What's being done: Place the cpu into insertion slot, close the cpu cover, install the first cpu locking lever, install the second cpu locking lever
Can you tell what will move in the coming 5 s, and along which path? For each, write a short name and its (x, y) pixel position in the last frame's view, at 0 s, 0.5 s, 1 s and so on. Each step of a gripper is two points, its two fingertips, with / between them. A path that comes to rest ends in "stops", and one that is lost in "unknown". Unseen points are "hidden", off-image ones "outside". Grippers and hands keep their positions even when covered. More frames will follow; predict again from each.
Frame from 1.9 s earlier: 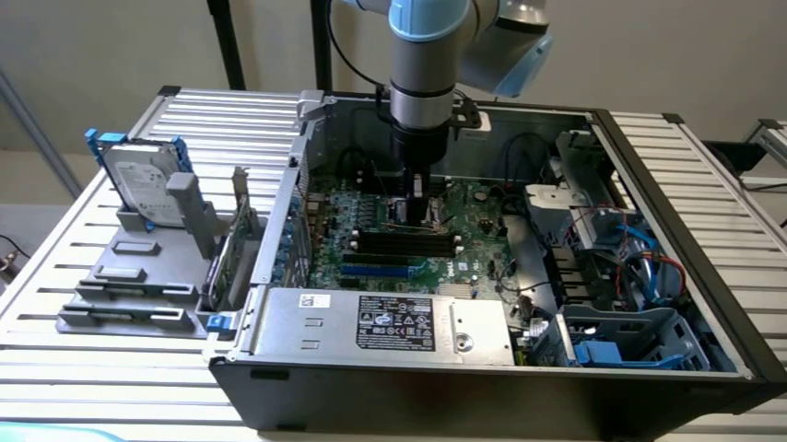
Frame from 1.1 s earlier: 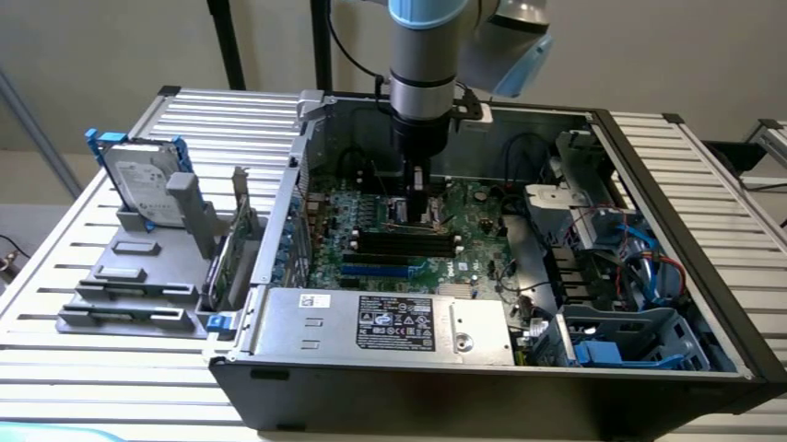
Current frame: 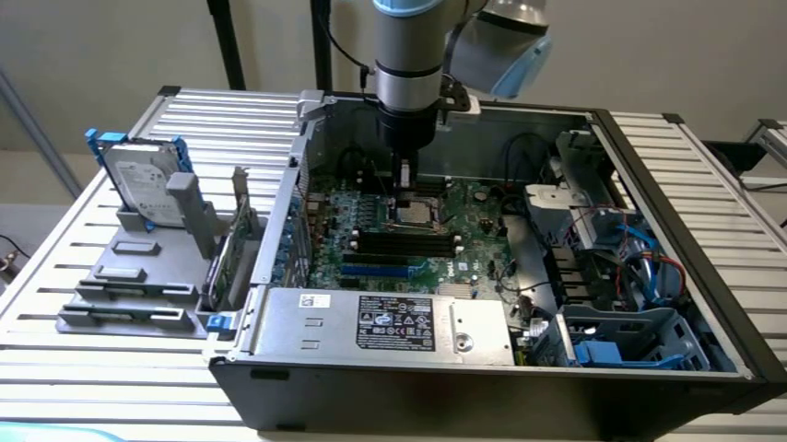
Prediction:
gripper: (403, 209)/(403, 200) (393, 204)/(393, 203) (387, 203)/(387, 203) (387, 203)/(387, 203) (387, 203)/(387, 203) (388, 203)/(388, 203) (400, 203)/(400, 203) (415, 200)/(415, 200) (430, 194)/(430, 193) (445, 187)/(445, 187) (460, 184)/(460, 183)

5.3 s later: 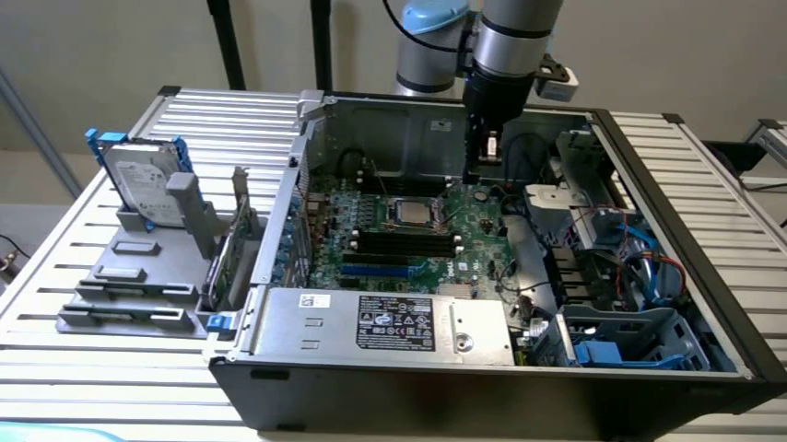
first cpu locking lever: (453, 215) (453, 215) (453, 215) (453, 215) (453, 215) (451, 212) (448, 209) (445, 207) (443, 206) (440, 204) (437, 204)
gripper: (468, 184)/(468, 183) (482, 184)/(482, 184) (483, 189)/(483, 188) (482, 194)/(482, 194) (478, 196)/(477, 196) (469, 195)/(469, 195) (464, 195)/(464, 194) (460, 195)/(460, 194) (455, 194)/(454, 194) (448, 194)/(448, 193) (442, 193)/(442, 193)

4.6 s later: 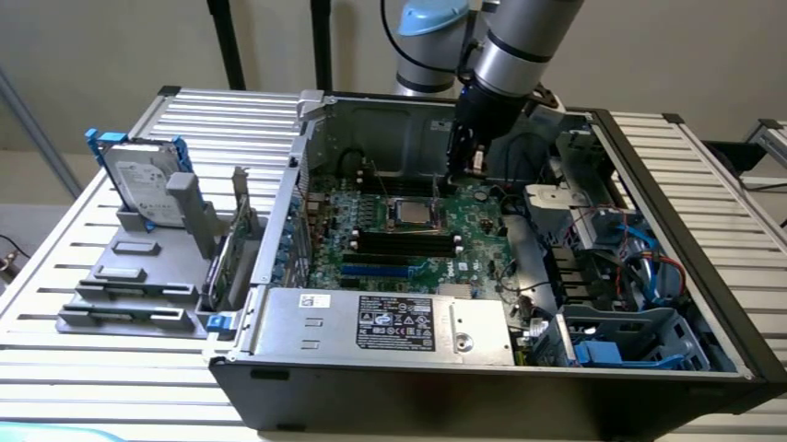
first cpu locking lever: (439, 204) (436, 204) (433, 204) (430, 204) (425, 205) (420, 209) (417, 212) (414, 216) (413, 219) stops
gripper: (447, 194)/(447, 193) (441, 193)/(441, 193) (434, 192)/(434, 192) (427, 192)/(427, 192) (418, 195)/(418, 194) (405, 197)/(405, 197) (395, 200)/(395, 200) (393, 204)/(393, 204) (392, 208)/(392, 208) stops

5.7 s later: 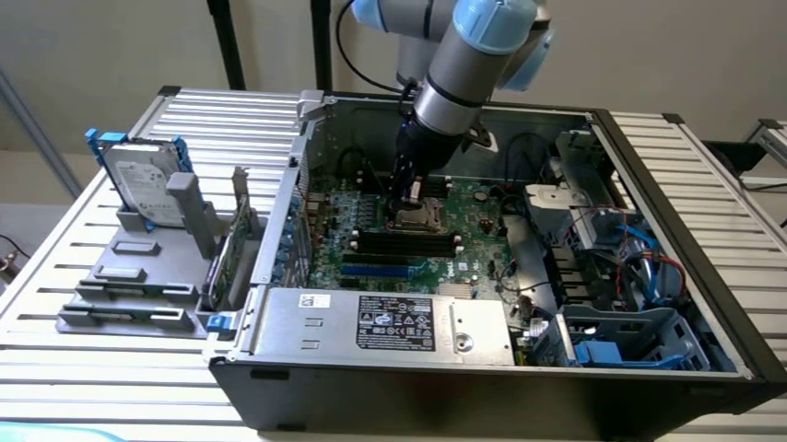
gripper: (389, 216)/(389, 216) (389, 214)/(389, 214) (387, 210)/(386, 210) (379, 209)/(379, 208) (373, 208)/(373, 208) (373, 208)/(373, 208) (373, 208)/(373, 208) (373, 209)/(373, 208) (371, 209)/(371, 209) (370, 206)/(370, 206) (368, 201)/(368, 201)

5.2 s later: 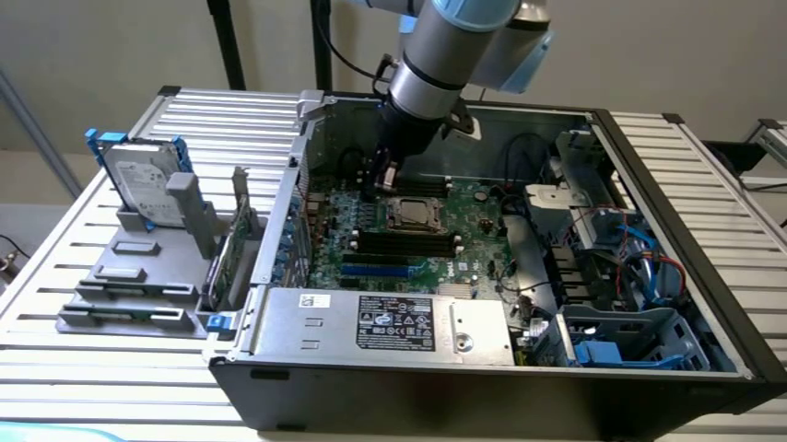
gripper: (367, 200)/(367, 200) (364, 198)/(364, 198) (360, 196)/(360, 196) (359, 194)/(359, 193) (359, 191)/(359, 191) (360, 189)/(360, 189) (361, 187)/(361, 187) (362, 184)/(362, 184) (361, 181)/(361, 181) stops

